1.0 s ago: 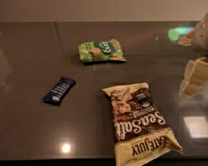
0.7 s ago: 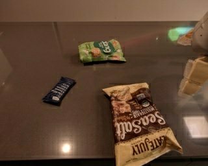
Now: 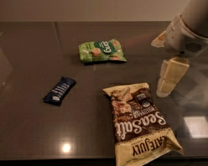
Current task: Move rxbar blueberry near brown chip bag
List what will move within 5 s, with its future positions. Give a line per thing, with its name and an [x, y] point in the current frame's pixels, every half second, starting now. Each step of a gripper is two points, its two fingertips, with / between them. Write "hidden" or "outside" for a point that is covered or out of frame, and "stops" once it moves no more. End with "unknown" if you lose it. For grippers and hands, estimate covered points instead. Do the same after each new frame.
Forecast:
dark blue RXBAR blueberry bar: [59, 91] [59, 91] [59, 91] [59, 91] [59, 91] [59, 91] [59, 91] [60, 91] [61, 91] [68, 83] [77, 71]
robot gripper: [153, 45]/[161, 95] [129, 50]/[141, 97] [92, 56]/[107, 98] [79, 59]/[96, 98] [60, 64]/[79, 99] [56, 70]/[74, 100] [52, 77]/[69, 101] [56, 80]/[67, 95] [60, 83]/[65, 89] [67, 75]/[69, 76] [74, 63]/[77, 65]

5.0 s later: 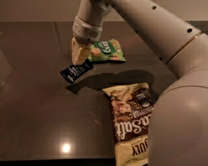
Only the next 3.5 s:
dark blue RXBAR blueberry bar: [77, 71] [90, 61] [104, 58] [114, 61] [122, 70] [122, 76] [121, 80] [120, 83]
robot gripper: [74, 63]/[77, 65] [88, 53]/[91, 55] [102, 51]/[105, 52] [113, 54]/[116, 56] [121, 62]/[124, 64] [122, 68]/[125, 70] [119, 62]/[127, 77] [117, 54]/[130, 82]

